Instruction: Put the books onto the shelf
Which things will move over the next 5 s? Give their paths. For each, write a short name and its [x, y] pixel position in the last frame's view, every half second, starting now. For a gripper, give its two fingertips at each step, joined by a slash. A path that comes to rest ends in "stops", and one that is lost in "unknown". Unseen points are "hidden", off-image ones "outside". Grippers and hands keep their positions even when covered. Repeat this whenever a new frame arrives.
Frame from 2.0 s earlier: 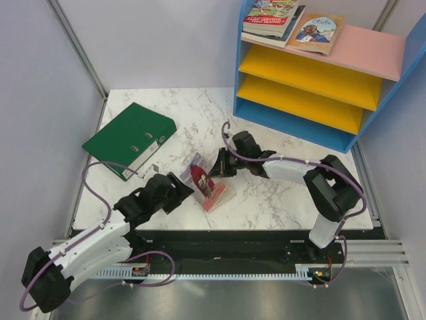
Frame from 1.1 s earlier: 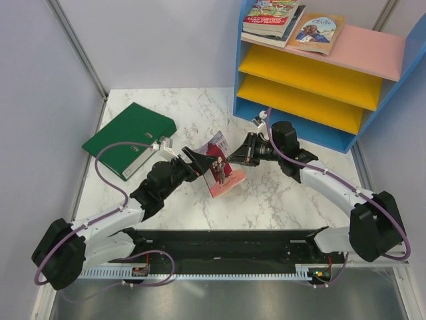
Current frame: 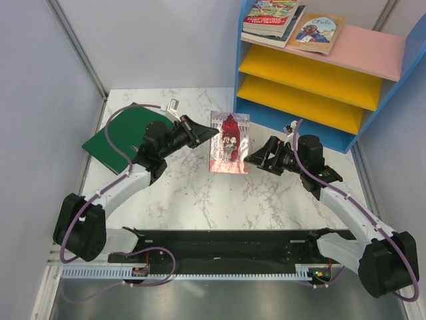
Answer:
pink and red paperback book: [230, 143] [234, 142] [238, 142] [250, 120] [268, 81] [285, 42] [300, 23] [311, 21] [323, 19] [323, 21] [319, 26]
robot's left gripper: [218, 130]/[218, 130] [225, 130]/[225, 130] [228, 129]/[228, 129] [229, 130]/[229, 130] [228, 136]/[229, 132] [211, 172]/[217, 166] [221, 191]/[229, 184] [227, 195]/[235, 190] stops
robot's right gripper: [246, 159]/[257, 165] [245, 166]/[254, 172] [248, 164]/[252, 171] [250, 163]/[250, 164] [250, 157]/[250, 157] [266, 90]/[266, 90] [321, 38]/[321, 38] [338, 31]/[338, 31] [335, 33]/[335, 33] [329, 40]/[329, 40] [326, 42]/[326, 42]

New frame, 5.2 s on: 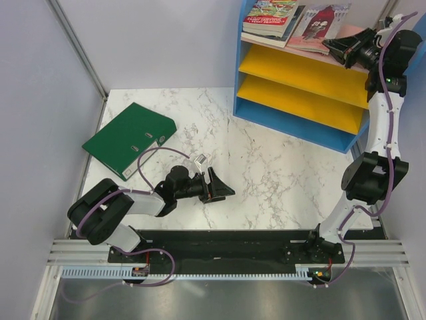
robot's left gripper: [225, 197]/[234, 192] [225, 197]/[234, 192] [225, 197]/[234, 192] [223, 199]/[232, 194] [223, 199]/[232, 194] [222, 201]/[231, 196] [222, 201]/[231, 196] [222, 201]/[231, 196] [222, 202]/[231, 197] [218, 197]/[231, 192] [200, 182]/[220, 181]
robot's right gripper: [324, 44]/[324, 44] [322, 45]/[322, 46] [323, 40]/[323, 47] [333, 28]/[331, 47] [331, 36]/[333, 55] [335, 44]/[339, 58] [336, 54]/[336, 56] [336, 47]/[336, 48] [329, 48]/[329, 50] [328, 79]/[330, 82] [315, 147]/[322, 152]

